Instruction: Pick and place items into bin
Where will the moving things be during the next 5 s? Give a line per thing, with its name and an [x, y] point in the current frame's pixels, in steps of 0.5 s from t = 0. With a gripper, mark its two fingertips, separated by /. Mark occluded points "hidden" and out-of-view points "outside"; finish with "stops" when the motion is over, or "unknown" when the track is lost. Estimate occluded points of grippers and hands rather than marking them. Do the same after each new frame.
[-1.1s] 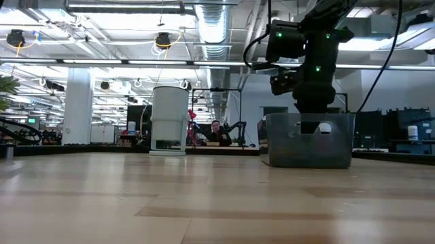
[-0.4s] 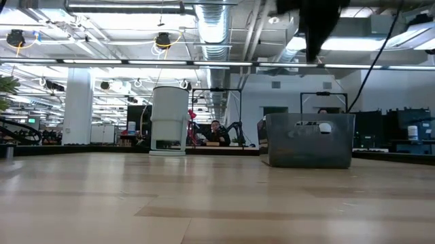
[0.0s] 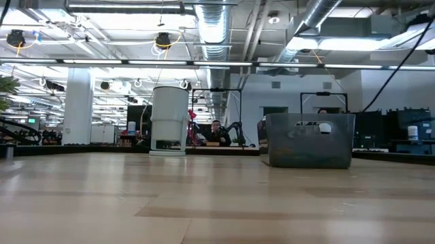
robot's left gripper: outside outside outside outside outside outside [81, 42]/[73, 36] [86, 50]/[80, 45] stops
robot's right gripper: outside outside outside outside outside outside [378, 37]/[368, 44] [375, 38]/[365, 46] stops

